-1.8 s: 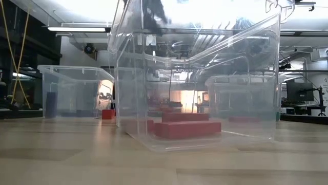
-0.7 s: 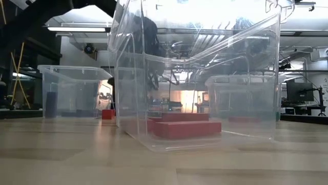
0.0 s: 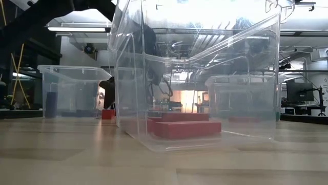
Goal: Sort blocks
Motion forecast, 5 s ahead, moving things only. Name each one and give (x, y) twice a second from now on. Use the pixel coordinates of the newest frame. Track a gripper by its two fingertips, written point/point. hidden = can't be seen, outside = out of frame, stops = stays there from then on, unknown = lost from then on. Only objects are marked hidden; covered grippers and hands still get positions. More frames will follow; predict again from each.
clear bin with blue blocks: (76, 92) (76, 92) (76, 92) (76, 92) (76, 92) (76, 92) (76, 92) (76, 92) (73, 92) (68, 92) (67, 92)
robot's left gripper: (106, 101)/(106, 101) (104, 104)/(104, 104) (113, 93)/(113, 93) (133, 50)/(133, 50) (115, 64)/(111, 65) (116, 83)/(103, 85) (116, 105)/(100, 107) (122, 103)/(108, 105) (118, 97)/(120, 99) (107, 101)/(110, 104) (106, 111)/(106, 112)
robot's right gripper: outside/(198, 3) outside/(198, 3) outside/(198, 3) outside/(199, 5) outside/(200, 5) outside/(200, 5) outside/(200, 5) outside/(201, 13) stops

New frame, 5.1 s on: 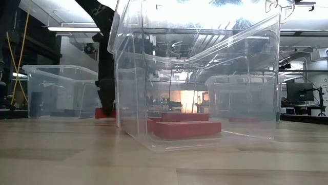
red block: (109, 113) hidden hidden hidden (195, 116) stops
robot's left gripper: (108, 109)/(108, 109) (164, 6)/(164, 6) (172, 8)/(173, 3) outside outside outside outside outside outside outside outside
robot's right gripper: outside/(200, 12) outside/(201, 13) outside/(205, 11) (213, 17)/(226, 32) (242, 95)/(268, 100) (246, 106)/(250, 106) (242, 109)/(243, 109) (237, 110)/(237, 110) (232, 93)/(232, 93) (247, 102)/(247, 102) (246, 109)/(246, 109)

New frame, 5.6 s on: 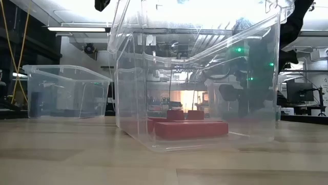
red block: (244, 120) (270, 125) (291, 126) (298, 126) (298, 126) (298, 122) (296, 119) (294, 120) (293, 121) (293, 121) (287, 121)
robot's right gripper: (241, 118)/(241, 118) (258, 122)/(258, 122) (279, 105)/(279, 105) (304, 95)/(301, 96) (314, 116)/(280, 113) (303, 130)/(281, 125) (278, 79)/(278, 79) (265, 64)/(265, 65) (281, 105)/(293, 107) (286, 109)/(287, 110) (287, 117)/(288, 117)

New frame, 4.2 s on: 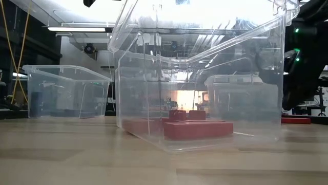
red block: (293, 121) (293, 121) (275, 122) (268, 124) (276, 125) (281, 126) (281, 126) (281, 126) (285, 107) (252, 54) hidden
robot's right gripper: (285, 109)/(287, 109) (288, 113)/(288, 113) (280, 118)/(280, 118) (256, 121)/(256, 121) (271, 102)/(271, 102) (277, 81)/(274, 82) (310, 118)/(272, 116) (298, 131)/(266, 127) (297, 115)/(285, 112) (218, 26)/(219, 32) outside

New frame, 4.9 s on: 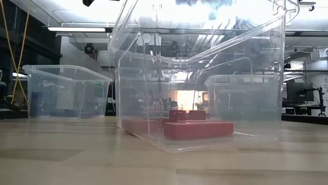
red block: (197, 116) (197, 116) (198, 116) (196, 116) (193, 116) (191, 116) stops
red block: hidden hidden (177, 117) (164, 119) (143, 121) (131, 122) (125, 121) (121, 121) stops
clear bin with red blocks: (201, 72) (201, 72) (201, 72) (189, 73) (170, 74) (155, 75) (143, 76) (133, 77) stops
robot's left gripper: outside outside outside (119, 28)/(119, 28) (130, 51)/(130, 51) (130, 48)/(130, 48) outside outside (87, 7)/(87, 7) (80, 4)/(80, 4) (81, 26)/(81, 26)
robot's right gripper: outside outside (207, 1)/(207, 2) (244, 49)/(244, 49) (241, 47)/(241, 47) (241, 6)/(241, 6) outside outside outside stops

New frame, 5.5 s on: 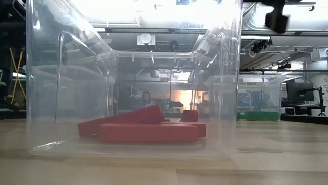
robot's right gripper: outside (240, 31)/(240, 31) (257, 31)/(257, 31) (262, 47)/(262, 47) stops

